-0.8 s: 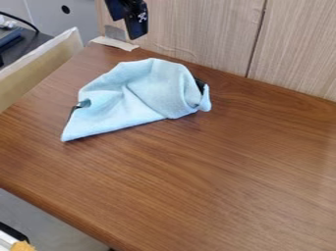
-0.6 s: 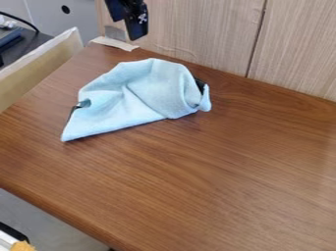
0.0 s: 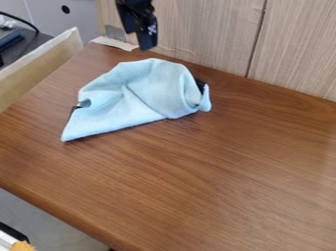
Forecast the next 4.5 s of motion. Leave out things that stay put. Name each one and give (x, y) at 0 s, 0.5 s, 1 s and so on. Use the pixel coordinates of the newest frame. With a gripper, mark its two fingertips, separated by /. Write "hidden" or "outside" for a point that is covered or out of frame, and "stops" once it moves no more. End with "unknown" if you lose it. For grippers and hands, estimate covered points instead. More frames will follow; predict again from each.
light blue cloth: (136, 97) (136, 97) (136, 97) (136, 97) (136, 99) (136, 104) (135, 108) (136, 115) (137, 121) (137, 128)
black robot gripper: (149, 49)/(133, 32) (155, 67)/(143, 51) (155, 67)/(147, 57) (155, 68)/(150, 63) (151, 75)/(148, 73) (141, 91)/(138, 89) (131, 106)/(129, 105) (130, 132)/(128, 130) (130, 157)/(128, 154) (129, 182)/(128, 179)

